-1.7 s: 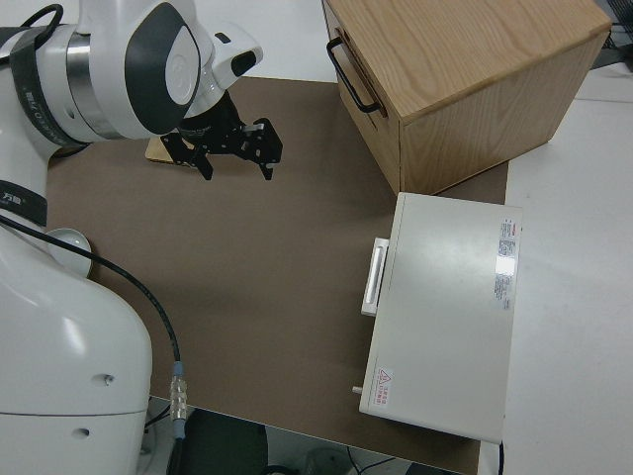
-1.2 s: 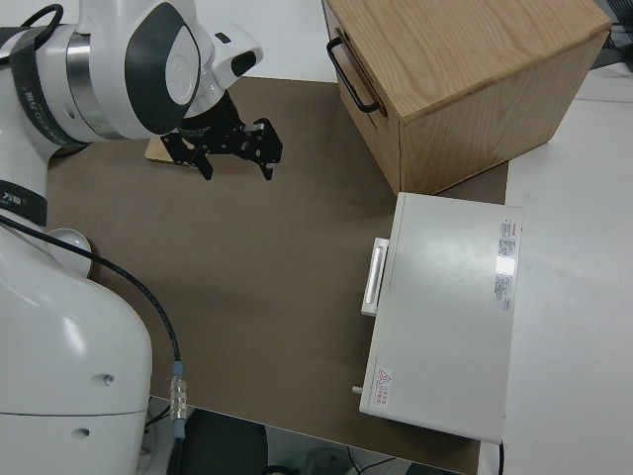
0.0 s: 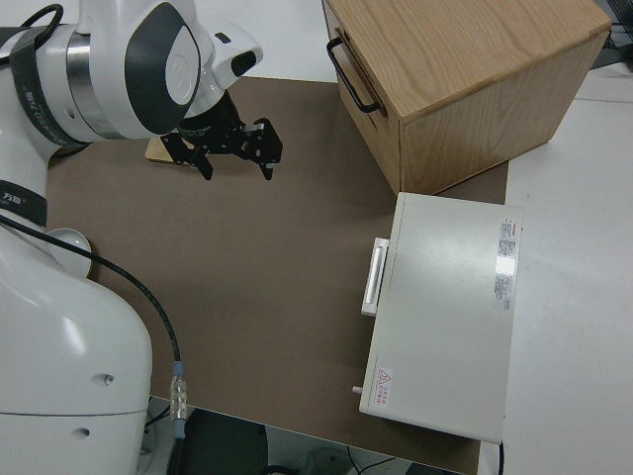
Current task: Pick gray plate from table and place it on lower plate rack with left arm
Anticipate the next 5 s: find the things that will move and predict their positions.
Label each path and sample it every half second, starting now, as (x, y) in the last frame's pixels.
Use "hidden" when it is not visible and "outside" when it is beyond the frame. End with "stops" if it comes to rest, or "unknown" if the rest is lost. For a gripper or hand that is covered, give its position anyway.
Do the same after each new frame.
gray plate: (65, 255) (65, 255) (65, 255) (65, 255) (65, 255) (65, 255) (65, 255) (65, 255) (65, 254) (60, 247) (47, 233)

